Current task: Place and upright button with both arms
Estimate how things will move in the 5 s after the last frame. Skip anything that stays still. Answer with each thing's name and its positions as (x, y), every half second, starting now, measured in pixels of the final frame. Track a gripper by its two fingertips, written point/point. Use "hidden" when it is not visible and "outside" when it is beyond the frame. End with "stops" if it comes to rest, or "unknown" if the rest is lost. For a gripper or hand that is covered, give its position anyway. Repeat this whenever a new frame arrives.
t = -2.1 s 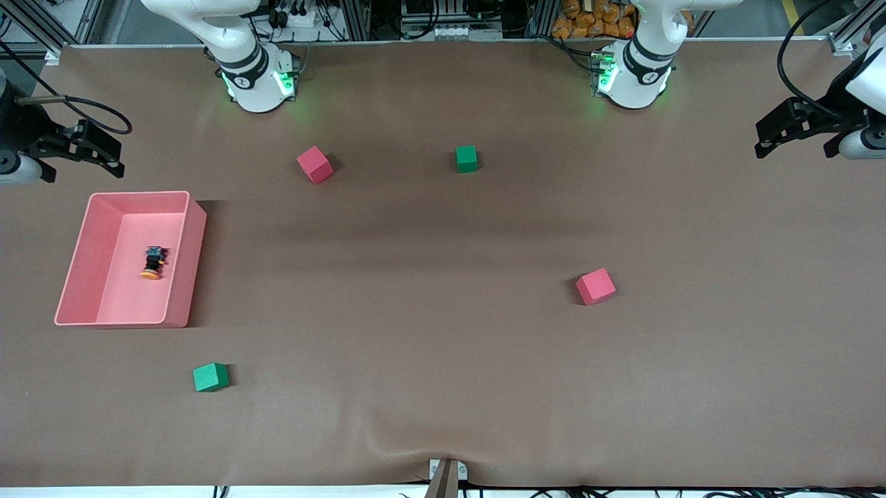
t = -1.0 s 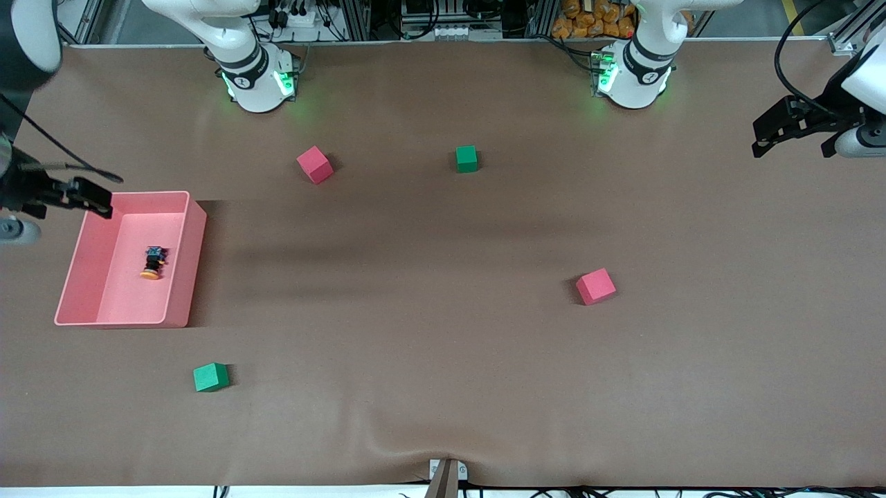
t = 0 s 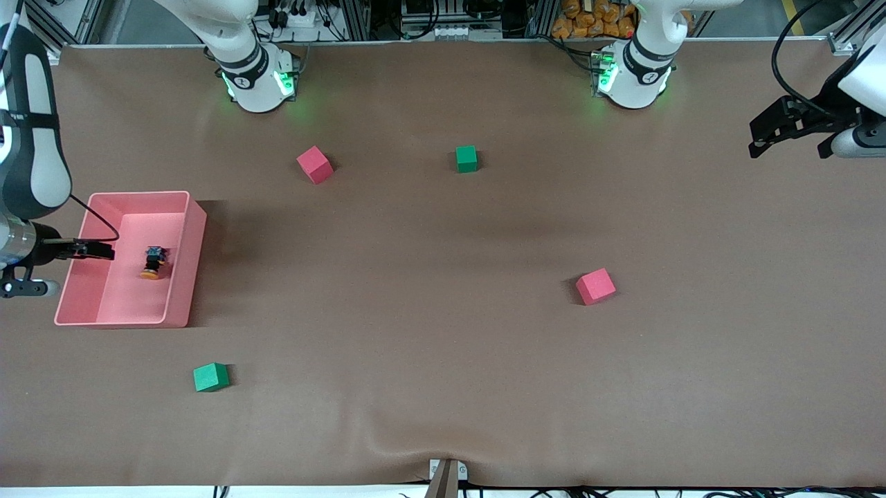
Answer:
black push button with orange cap: (154, 263) (154, 263) (154, 263) (154, 263) (147, 266) (128, 268) (157, 270) (279, 285) (383, 281) (427, 274) (447, 271)
robot's left gripper: (754, 153)/(818, 153) (751, 153)/(815, 153) (748, 153)/(812, 153) (746, 156)/(810, 156) (745, 158)/(809, 158) (745, 158)/(809, 158) (749, 158)/(812, 158) (746, 158)/(810, 158) (745, 158)/(808, 159) (742, 159)/(805, 160) (728, 165)/(790, 167)
robot's right gripper: (65, 254)/(109, 255) (102, 268)/(138, 267) (124, 271)/(158, 269) (139, 270)/(167, 269) (142, 274)/(153, 273) (116, 277)/(128, 276) (131, 275)/(144, 273) (273, 294)/(287, 295) (376, 290)/(390, 289) (433, 274)/(446, 273) (439, 276)/(455, 274)

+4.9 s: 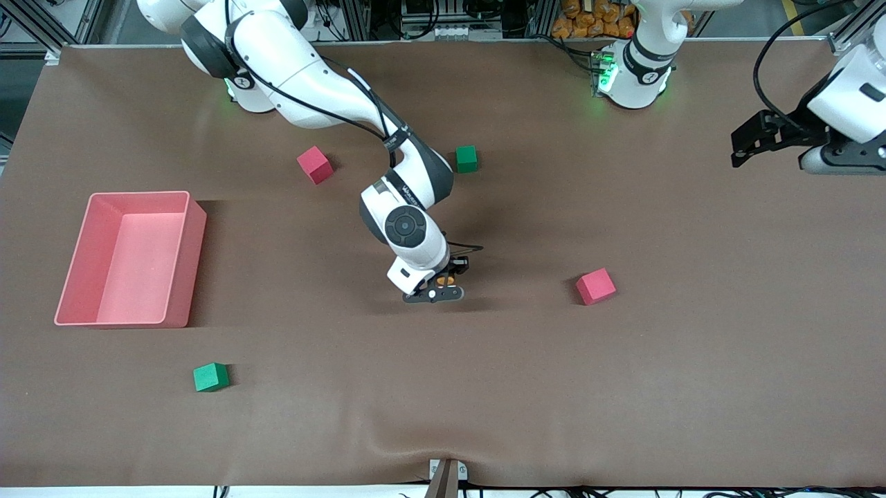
robot's left gripper: (736, 163)/(798, 164) (708, 167)/(769, 171) (635, 175)/(688, 186) (499, 219)/(545, 221) (437, 254)/(477, 256) (436, 262)/(473, 263) (429, 263)/(463, 264) (430, 264)/(458, 266) (433, 262)/(452, 263) (434, 262)/(449, 263) (425, 269)/(441, 268)
robot's right gripper: (439, 276)/(451, 274) (430, 281)/(464, 277) (372, 311)/(413, 313) (236, 319)/(282, 326) (121, 278)/(168, 288) (75, 194)/(126, 203) (77, 167)/(128, 173) (49, 188)/(106, 192) stops

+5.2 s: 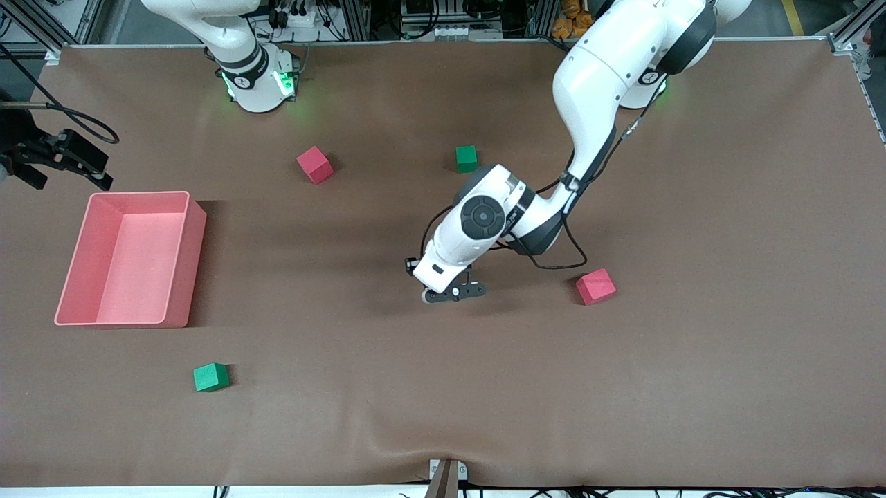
robot's left gripper: (418, 273)/(434, 271) (410, 286)/(427, 281) (402, 281)/(418, 276) (419, 288)/(434, 283) (416, 296)/(433, 293) (418, 297)/(434, 297) (426, 302)/(443, 302) (423, 298)/(444, 299) (398, 266)/(432, 259) (396, 246)/(432, 232) (480, 240)/(526, 224)

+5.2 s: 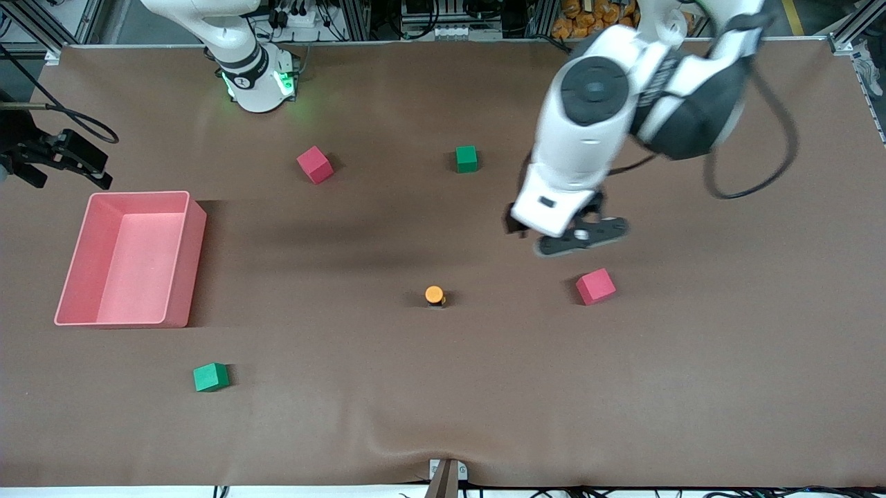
robot's left gripper: (521, 234)/(571, 221) (648, 218)/(704, 212) (704, 204)/(760, 200) (727, 195)/(786, 192) (736, 177)/(797, 174) (739, 170)/(802, 167) (743, 164)/(807, 162) (757, 161)/(821, 161) (745, 159)/(807, 159) (745, 148)/(806, 148) (745, 148)/(807, 149)

